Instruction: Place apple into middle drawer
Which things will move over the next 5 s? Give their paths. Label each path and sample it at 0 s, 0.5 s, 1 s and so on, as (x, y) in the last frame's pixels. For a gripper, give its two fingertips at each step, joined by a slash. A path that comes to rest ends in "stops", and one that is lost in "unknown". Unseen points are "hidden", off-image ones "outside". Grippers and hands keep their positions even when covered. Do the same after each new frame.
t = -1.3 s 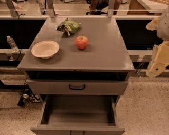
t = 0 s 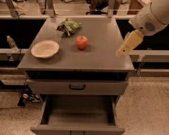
robot gripper with cream fingers: (118, 55)/(129, 21) (111, 55)/(125, 24) (104, 54)/(120, 27) (91, 52)/(108, 26) (85, 51)/(102, 28) (85, 53)/(102, 32) (86, 55)/(101, 36) (82, 52)/(97, 34) (81, 52)/(95, 34) (81, 53)/(93, 36) (81, 52)/(92, 37)

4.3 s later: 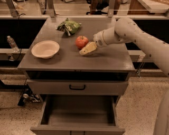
red apple: (82, 43) (82, 43) (82, 42) (81, 42) (80, 41) (79, 34) (83, 28) (90, 25) (100, 26) (108, 27) (107, 28)
robot gripper with cream fingers: (81, 53)/(94, 36) (81, 52)/(92, 37) (81, 51)/(90, 38) (81, 49)/(88, 39) (81, 48)/(86, 41) (88, 44)/(89, 42) (90, 43)/(90, 42) (91, 42)/(91, 41) (90, 42)/(90, 40) (88, 43)/(91, 39) (85, 48)/(95, 35)

